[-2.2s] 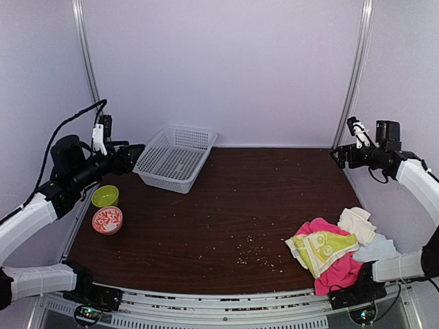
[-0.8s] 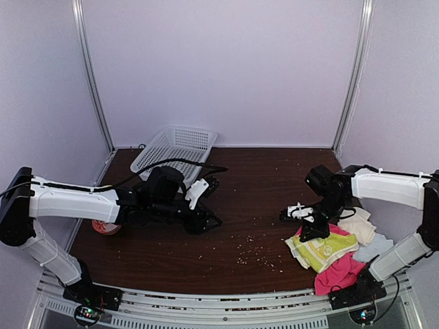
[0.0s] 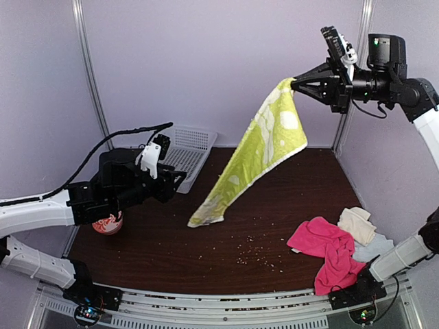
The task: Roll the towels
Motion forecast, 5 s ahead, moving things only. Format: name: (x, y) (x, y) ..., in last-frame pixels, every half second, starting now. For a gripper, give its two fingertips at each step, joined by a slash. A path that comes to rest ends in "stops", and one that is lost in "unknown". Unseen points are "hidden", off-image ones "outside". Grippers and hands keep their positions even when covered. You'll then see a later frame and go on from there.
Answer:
green crocodile-print towel: (259, 149) (221, 217) (221, 218) (221, 218) (222, 218) (225, 217) (234, 214) (242, 212) (245, 207) (238, 187) (226, 171)
robot's left gripper: (174, 169)/(185, 174) (186, 190)/(192, 195) (177, 226)/(188, 235) (160, 238)/(172, 246) (159, 239)/(171, 247) (160, 240)/(171, 248) (170, 235)/(180, 244) (179, 237)/(186, 247) (178, 237)/(178, 238) (164, 178)/(164, 178) (133, 158)/(134, 158)
robot's right gripper: (291, 85)/(290, 84) (315, 178)/(321, 175) (297, 221)/(298, 214) (285, 229)/(285, 219) (285, 220)/(286, 218) (290, 197)/(290, 197) (295, 184)/(295, 184) (294, 184)/(295, 184) (294, 186)/(295, 185) (304, 138)/(305, 138) (322, 138)/(322, 138)

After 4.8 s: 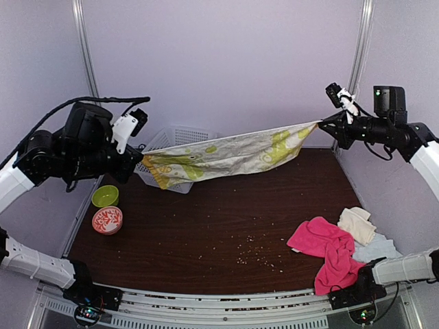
green crocodile-print towel: (228, 156) (223, 204) (222, 217) (222, 205) (221, 209) (222, 225) (227, 243) (222, 225) stops
robot's left gripper: (141, 156)/(141, 157) (134, 171)/(134, 172) (151, 193)/(151, 194) (152, 193)/(153, 193) (136, 179)/(136, 179) (129, 186)/(129, 187) (156, 215)/(156, 216) (153, 206)/(153, 206) (148, 205)/(159, 208) (163, 220)/(169, 222) (165, 241)/(169, 243)
robot's right gripper: (319, 124)/(320, 124) (313, 164)/(313, 163) (284, 181)/(284, 180) (286, 175)/(286, 175) (303, 167)/(303, 167) (315, 187)/(315, 186) (288, 201)/(288, 201) (278, 187)/(278, 186) (277, 187)/(282, 183) (301, 201)/(306, 195) (322, 235)/(325, 229)

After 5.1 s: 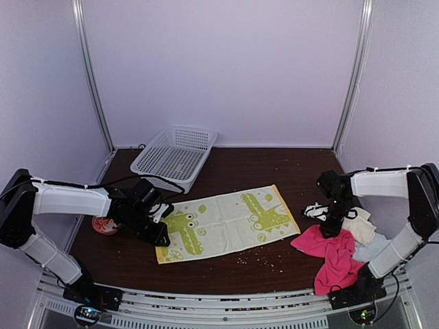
green crocodile-print towel: (222, 224) (222, 224) (222, 224) (218, 230) (217, 233) (217, 233) (217, 233) (217, 231) (216, 227) stops
robot's left gripper: (164, 243)/(169, 244) (168, 252)/(171, 253) (165, 254)/(169, 254) (148, 257)/(152, 258) (140, 216)/(156, 217) (142, 208)/(154, 207) (147, 211)/(156, 210) (150, 210)/(156, 209) (149, 204)/(149, 204) (145, 196)/(145, 196) (143, 204)/(143, 204)
robot's right gripper: (326, 237)/(328, 230) (312, 219)/(314, 210) (290, 238)/(291, 231) (291, 253)/(291, 246) (284, 223)/(286, 214) (280, 201)/(286, 196) (273, 199)/(278, 197) (274, 199)/(274, 199) (275, 194)/(275, 194) (277, 181)/(277, 181) (282, 190)/(282, 190)

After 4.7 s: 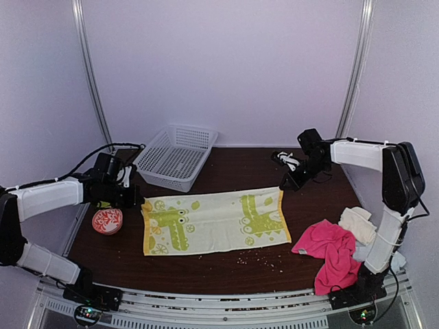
green crocodile-print towel: (216, 222) (216, 227) (216, 232) (216, 235) (216, 236) (216, 236) (216, 236) (218, 229) (220, 222) (221, 221) (226, 219)
robot's left gripper: (143, 201)/(143, 201) (141, 211)/(141, 211) (140, 218)/(140, 218) (141, 229)/(141, 229) (142, 236)/(143, 236) (129, 234)/(140, 234) (150, 222)/(150, 222) (151, 235)/(152, 235) (159, 227)/(159, 227) (162, 228)/(162, 228) (167, 237)/(167, 237)
robot's right gripper: (281, 187)/(281, 187) (284, 195)/(284, 194) (288, 210)/(288, 210) (289, 219)/(289, 219) (290, 226)/(290, 226) (290, 236)/(290, 228) (278, 219)/(279, 214) (277, 218)/(281, 212) (276, 203)/(280, 197) (279, 206)/(283, 201) (286, 218)/(289, 215)

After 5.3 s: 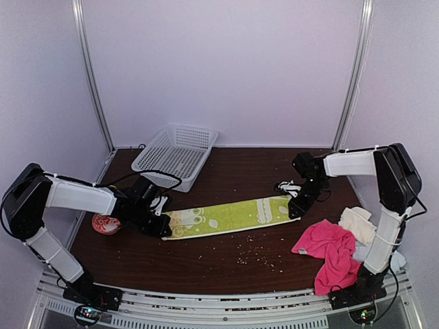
green crocodile-print towel: (230, 217) (230, 217) (230, 217) (230, 217) (230, 217) (231, 217) (244, 212) (252, 207) (246, 207) (237, 211) (232, 214)
robot's left gripper: (170, 233)/(171, 234) (159, 229)/(167, 231) (155, 231)/(164, 232) (155, 231)/(163, 233) (156, 231)/(164, 232) (156, 231)/(164, 232) (156, 230)/(165, 231) (168, 232)/(171, 232) (176, 231)/(178, 232) (178, 232)/(180, 232) (181, 231)/(184, 231)
robot's right gripper: (291, 217)/(295, 213) (290, 205)/(296, 200) (290, 206)/(297, 201) (291, 210)/(297, 206) (292, 208)/(295, 206) (294, 206)/(294, 206) (306, 195)/(307, 195) (308, 176)/(308, 176) (285, 182)/(285, 182) (258, 200)/(259, 200) (231, 207)/(231, 207)

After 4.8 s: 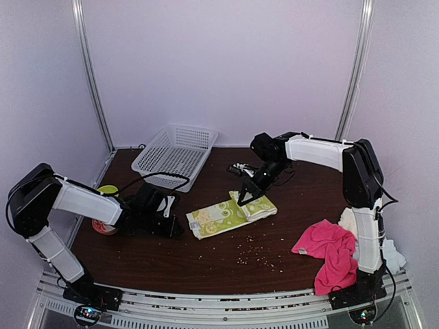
green crocodile-print towel: (233, 214) (228, 215) (226, 216) (223, 216) (222, 217) (222, 217) (222, 217) (223, 218) (223, 221) stops
robot's left gripper: (181, 231)/(184, 231) (183, 231)/(186, 232) (185, 232)/(188, 233) (187, 233)/(190, 233) (188, 233)/(191, 233) (181, 234)/(184, 234) (198, 216)/(200, 216) (203, 228)/(205, 229) (196, 231)/(198, 232) (203, 216)/(206, 218) (222, 231)/(225, 233)
robot's right gripper: (240, 204)/(240, 204) (217, 212)/(218, 212) (206, 216)/(207, 216) (202, 219)/(202, 219) (197, 226)/(199, 225) (196, 225)/(201, 223) (235, 192)/(239, 190) (241, 203)/(245, 201) (249, 210)/(252, 208) (253, 202)/(257, 199) (247, 210)/(249, 208)

